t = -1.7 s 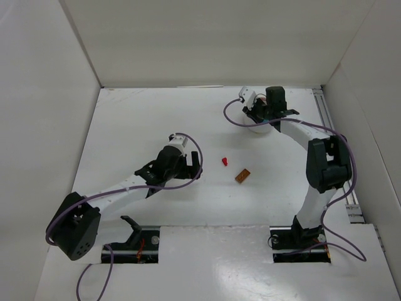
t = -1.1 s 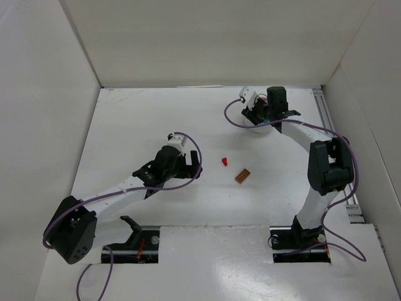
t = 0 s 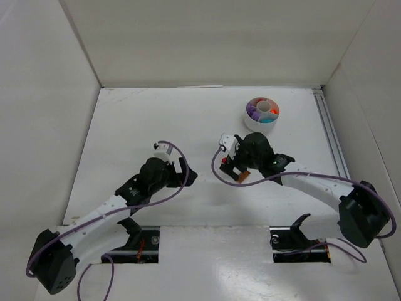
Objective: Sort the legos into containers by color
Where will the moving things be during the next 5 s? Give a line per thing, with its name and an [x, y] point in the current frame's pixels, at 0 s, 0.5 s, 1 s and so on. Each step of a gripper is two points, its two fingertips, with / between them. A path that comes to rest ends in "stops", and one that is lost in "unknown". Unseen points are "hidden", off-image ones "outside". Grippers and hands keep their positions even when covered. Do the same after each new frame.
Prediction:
flat brown lego: [242, 176] [247, 180] [251, 183] [251, 183] [251, 183] hidden [261, 95] [260, 97] [259, 100] hidden hidden
robot's left gripper: [178, 174]/[196, 174] [174, 183]/[192, 181] [177, 184]/[195, 183] [178, 184]/[195, 184] [178, 183]/[195, 183] [182, 177]/[199, 177] [189, 163]/[207, 163] [196, 159]/[214, 159] [199, 157]/[218, 157] [211, 154]/[228, 155] [216, 160]/[229, 161]
robot's right gripper: [224, 170]/[232, 151] [231, 183]/[249, 176] [235, 175]/[254, 172] [241, 182]/[257, 179] [246, 179]/[253, 178] [252, 126]/[258, 123] [255, 97]/[261, 93] [257, 99]/[262, 95] [255, 100]/[264, 93] [267, 101]/[281, 94] [283, 129]/[304, 125]

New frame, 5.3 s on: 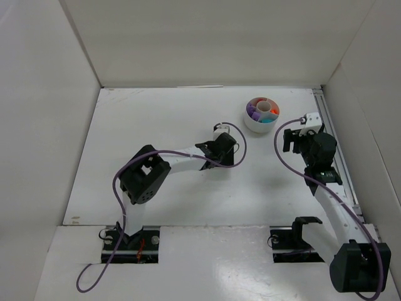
robot's left gripper: [220, 161]/[230, 162] [226, 160]/[229, 160] [226, 155]/[229, 156] [237, 119]/[240, 121] [253, 128]/[256, 129] [259, 134]/[260, 135] [258, 134]/[260, 136] [258, 137]/[259, 139] [257, 137]/[259, 140] [242, 129]/[252, 138] [179, 138]/[199, 137]
robot's right gripper: [284, 135]/[305, 131] [283, 146]/[304, 142] [270, 151]/[288, 143] [278, 145]/[297, 136] [251, 145]/[263, 125] [246, 152]/[256, 131] [247, 150]/[256, 132] [248, 147]/[255, 134] [250, 144]/[255, 134] [248, 141]/[254, 133] [253, 134]/[259, 126]

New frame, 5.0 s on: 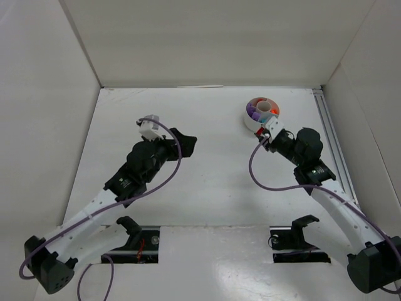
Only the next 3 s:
small red lego: [260, 131] hidden [263, 98] [262, 99] hidden hidden [261, 100]
robot's left gripper: [175, 140]/[195, 137] [152, 145]/[172, 137] [155, 133]/[173, 125] [155, 129]/[173, 121] stops
robot's right gripper: [254, 132]/[260, 125] [262, 104]/[268, 99] [260, 88]/[266, 85] [256, 88]/[262, 85] [252, 97]/[258, 93] [249, 101]/[257, 96] [254, 89]/[267, 81]

